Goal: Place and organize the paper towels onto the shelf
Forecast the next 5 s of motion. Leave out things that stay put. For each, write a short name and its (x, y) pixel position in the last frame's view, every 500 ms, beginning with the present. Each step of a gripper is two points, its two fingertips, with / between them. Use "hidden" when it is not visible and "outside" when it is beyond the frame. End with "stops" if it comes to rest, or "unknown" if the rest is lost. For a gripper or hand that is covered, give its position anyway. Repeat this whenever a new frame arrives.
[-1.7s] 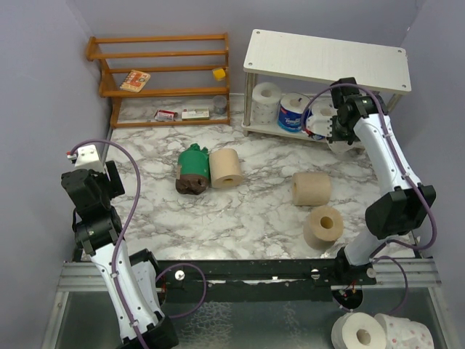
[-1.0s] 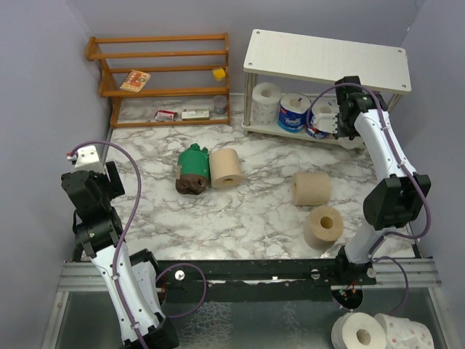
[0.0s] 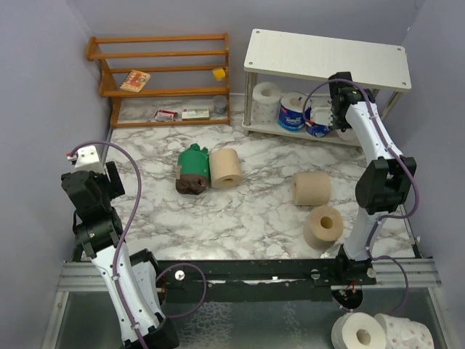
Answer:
green-wrapped paper roll: (193, 170) (193, 170) (193, 170) (193, 170) (193, 170) (193, 170) (193, 170) (193, 170) (191, 172) (188, 179) (185, 169)
robot's left gripper: (86, 184)/(112, 177) (87, 184)/(112, 177) (87, 184)/(113, 177) (88, 185)/(113, 177) (77, 182)/(109, 173) (104, 150)/(133, 155) (162, 148)/(178, 159) (180, 132)/(191, 143) (192, 141)/(201, 150) (197, 162)/(203, 169) (192, 170)/(193, 171)
robot's right gripper: (360, 125)/(360, 121) (361, 125)/(361, 116) (364, 127)/(364, 116) (350, 167)/(352, 137) (324, 143)/(346, 116) (318, 195)/(340, 176) (313, 188)/(334, 171) (319, 187)/(337, 168) (330, 200)/(349, 179) (334, 201)/(353, 179) (333, 203)/(351, 182)

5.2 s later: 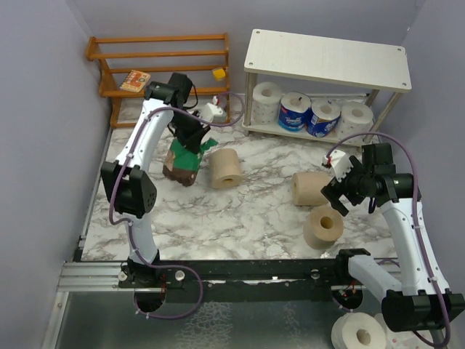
green-wrapped paper roll: (185, 161) (197, 97) (222, 59) (242, 26) (263, 34) (272, 35) (278, 41) stops
brown paper roll: (323, 228) (323, 228) (323, 228) (323, 227) (323, 226) (323, 224) (323, 224) (322, 222) (321, 220) (324, 214) (320, 216)
robot's left gripper: (197, 150)/(198, 151) (202, 81)/(204, 83) (239, 56)/(241, 58) (254, 29)/(256, 31) (272, 38)/(274, 40) (284, 33)/(287, 38) (287, 42)/(291, 48) (280, 25)/(297, 50) (306, 12)/(330, 40) (236, 74)/(259, 107) (221, 164)/(230, 189)
robot's right gripper: (333, 205)/(352, 184) (332, 213)/(350, 192) (328, 213)/(346, 194) (326, 213)/(344, 193) (324, 210)/(340, 190) (323, 207)/(339, 187) (323, 206)/(339, 186) (323, 206)/(339, 185) (320, 201)/(337, 182) (335, 193)/(361, 180) (353, 191)/(383, 185)

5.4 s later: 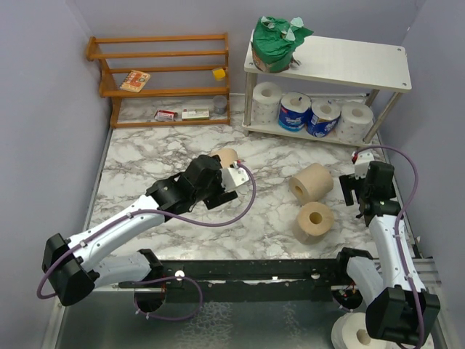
brown paper roll: (225, 168) (225, 168) (225, 168) (225, 168) (225, 167) (226, 165) (235, 165) (251, 171) (259, 176) (265, 169) (266, 151)
robot's left gripper: (211, 171)/(221, 193) (216, 164)/(227, 186) (223, 169)/(231, 185) (221, 170)/(228, 184) (223, 171)/(228, 182) (227, 174)/(227, 175) (228, 174)/(228, 174) (246, 151)/(247, 151) (249, 180)/(249, 180) (252, 164)/(252, 164) (260, 126)/(260, 126)

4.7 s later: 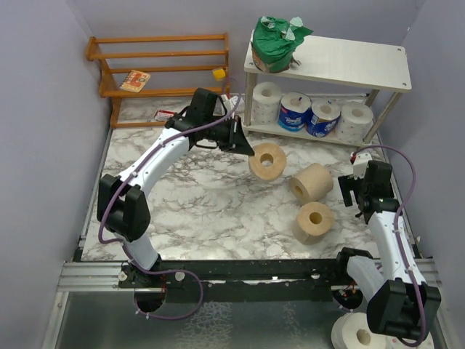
brown paper roll: (267, 162) (266, 145) (274, 128) (292, 109) (308, 87) (323, 66) (321, 59) (320, 51) (319, 46) stops
robot's left gripper: (254, 153)/(254, 153) (258, 123)/(258, 123) (260, 116)/(261, 115) (284, 103)/(284, 103) (300, 87)/(300, 87) (306, 68)/(307, 68) (316, 64)/(316, 64) (311, 50)/(311, 50) (304, 51)/(304, 50) (300, 46)/(308, 33) (301, 39)/(326, 32)

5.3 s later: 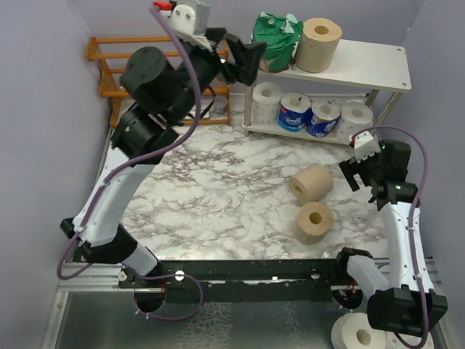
brown paper roll: (313, 222) (313, 222) (313, 222) (313, 222) (313, 222) (313, 222) (313, 210) (315, 191) (315, 168) (320, 126) (345, 88)
brown paper roll: (311, 183) (311, 183) (311, 183) (311, 183) (311, 183) (311, 184) (310, 176) (307, 162) (303, 153) stops
robot's left gripper: (228, 29)/(266, 41) (145, 136)/(172, 148) (137, 155)/(164, 165) (146, 172)/(171, 181) (150, 173)/(174, 182) (151, 175)/(175, 183) (151, 177)/(175, 185) (152, 178)/(175, 186) (154, 180)/(177, 188) stops
robot's right gripper: (352, 176)/(379, 162) (341, 198)/(353, 170) (335, 216)/(338, 191) (326, 206)/(326, 198) (324, 208)/(324, 197) (321, 207)/(320, 196) (321, 203)/(321, 202) (331, 170)/(331, 169) (327, 156)/(327, 155) (335, 118)/(336, 117) (357, 77)/(358, 77)

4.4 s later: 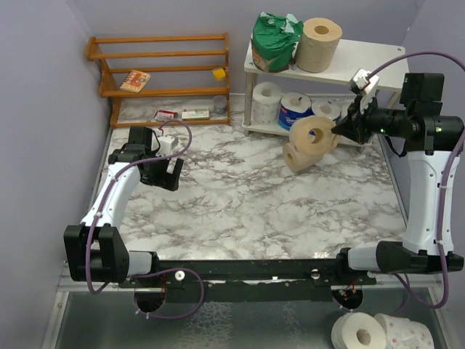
brown paper roll: (313, 136) (339, 98) (364, 60) (364, 52) (369, 54) (360, 46) stops
robot's left gripper: (155, 180)/(178, 188) (157, 181)/(179, 188) (157, 181)/(180, 188) (158, 182)/(180, 189) (158, 183)/(181, 189) (158, 183)/(181, 190) (158, 183)/(181, 190) (149, 173)/(174, 181) (150, 175)/(174, 182) (144, 174)/(169, 180) (142, 174)/(168, 180)
robot's right gripper: (333, 128)/(334, 127) (352, 82)/(354, 81) (384, 59)/(386, 59) (381, 60)/(383, 60) (382, 61)/(384, 62) (374, 55)/(376, 56) (376, 32)/(391, 46) (362, 76)/(399, 59) (316, 162)/(332, 147) (291, 165)/(304, 147) (288, 152)/(301, 136)

